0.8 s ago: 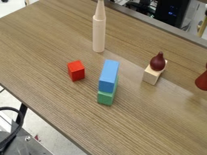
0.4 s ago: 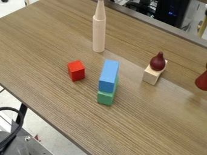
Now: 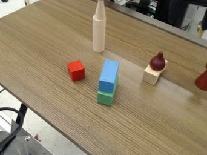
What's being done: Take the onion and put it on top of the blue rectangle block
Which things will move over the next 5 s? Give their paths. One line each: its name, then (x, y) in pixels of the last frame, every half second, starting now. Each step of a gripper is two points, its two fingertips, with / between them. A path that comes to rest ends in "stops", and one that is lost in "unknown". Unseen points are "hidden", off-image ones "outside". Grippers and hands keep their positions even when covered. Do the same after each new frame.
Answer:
black robot gripper: (172, 23)/(203, 30) (164, 34)/(193, 42) (155, 33)/(183, 40) (144, 49)/(170, 57) (149, 58)/(173, 67) (149, 65)/(173, 75) (148, 66)/(173, 76) (147, 66)/(172, 76) (148, 65)/(170, 75) (149, 66)/(167, 74) (146, 67)/(166, 72)

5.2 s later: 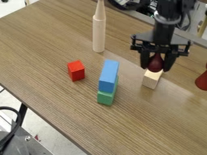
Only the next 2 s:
dark red toy onion: (156, 63) (131, 61) (120, 63) (118, 64) (119, 63)
black robot gripper: (144, 68)/(166, 71) (119, 68)/(143, 68) (109, 73)/(133, 68) (108, 74)/(129, 69) (109, 72)/(129, 68)

